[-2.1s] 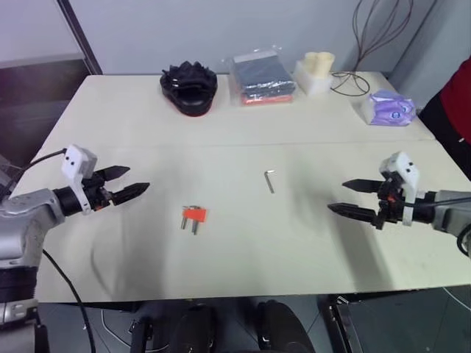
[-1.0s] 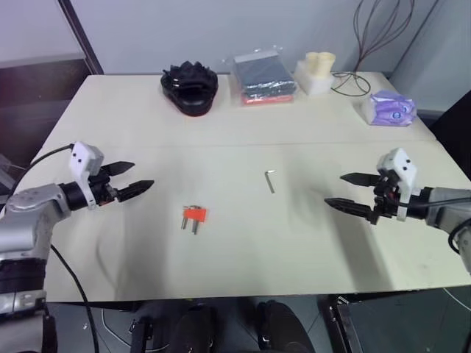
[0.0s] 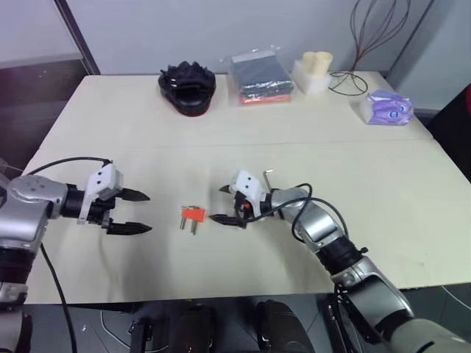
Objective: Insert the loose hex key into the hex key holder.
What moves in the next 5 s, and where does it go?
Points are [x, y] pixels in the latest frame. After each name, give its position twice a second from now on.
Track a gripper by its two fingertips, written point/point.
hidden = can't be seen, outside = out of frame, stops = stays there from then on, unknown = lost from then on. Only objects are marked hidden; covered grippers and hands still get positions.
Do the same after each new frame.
orange hex key holder with keys: [192, 216] [192, 216] [190, 216] [200, 191] [218, 151] [219, 145] [218, 146] [218, 145] [214, 147] [210, 156] [209, 155]
left gripper: [151, 199]/[153, 229] [153, 193]/[158, 222] [154, 191]/[160, 219] [169, 169]/[178, 194] [194, 134]/[206, 154] [213, 131]/[223, 150] [220, 140]/[228, 151] [221, 144]/[227, 148] [217, 147]/[223, 150] [213, 155]/[218, 159] [211, 154]/[217, 158]
right gripper: [219, 190]/[208, 216] [206, 198]/[196, 227] [199, 206]/[193, 226] [208, 184]/[205, 199] [225, 143]/[225, 158] [225, 136]/[227, 151] [225, 137]/[226, 152] [232, 136]/[233, 159] [251, 154]/[243, 179] [263, 182]/[246, 193] [261, 178]/[250, 186]

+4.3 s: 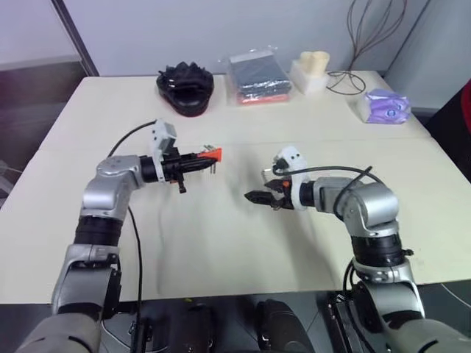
orange hex key holder with keys: [210, 157] [209, 156] [208, 155] [206, 157] [229, 136] [235, 113] [238, 109] [237, 112] [236, 114] stops
silver L-shaped hex key: [266, 179] [263, 179] [261, 180] [261, 178] [247, 71] [242, 66] [244, 75] [242, 75] [241, 75] [240, 81] [241, 85]
left gripper: [213, 155]/[219, 160] [212, 155]/[217, 159] [211, 154]/[216, 158] [209, 157]/[214, 160] [232, 135]/[237, 139] [238, 112]/[244, 115] [241, 107]/[247, 110] [240, 110]/[246, 113] [239, 113]/[245, 116] stops
right gripper: [263, 184]/[244, 196] [262, 180]/[249, 189] [261, 176]/[253, 181] [260, 171]/[257, 174] [246, 63]/[242, 65] [239, 54]/[235, 56] [241, 64]/[238, 66] [239, 63]/[236, 66] [237, 62]/[234, 65] [237, 68]/[233, 70] [238, 72]/[235, 74]

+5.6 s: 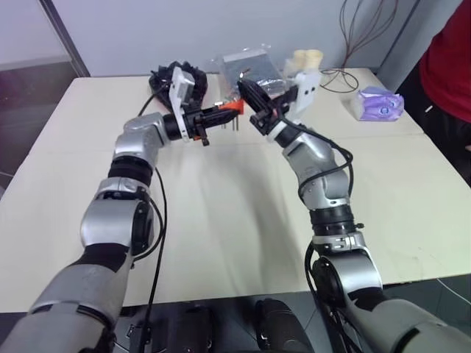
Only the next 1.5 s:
orange hex key holder with keys: [231, 110] [228, 122] [224, 139] [221, 156]
silver L-shaped hex key: [241, 88] [238, 109] [234, 133] [230, 158]
left gripper: [234, 109]/[240, 112] [231, 122]/[236, 124] [227, 140]/[232, 140] [223, 157]/[227, 157]
right gripper: [241, 79]/[237, 81] [254, 87]/[243, 93] [270, 97]/[250, 107] [286, 107]/[258, 121]

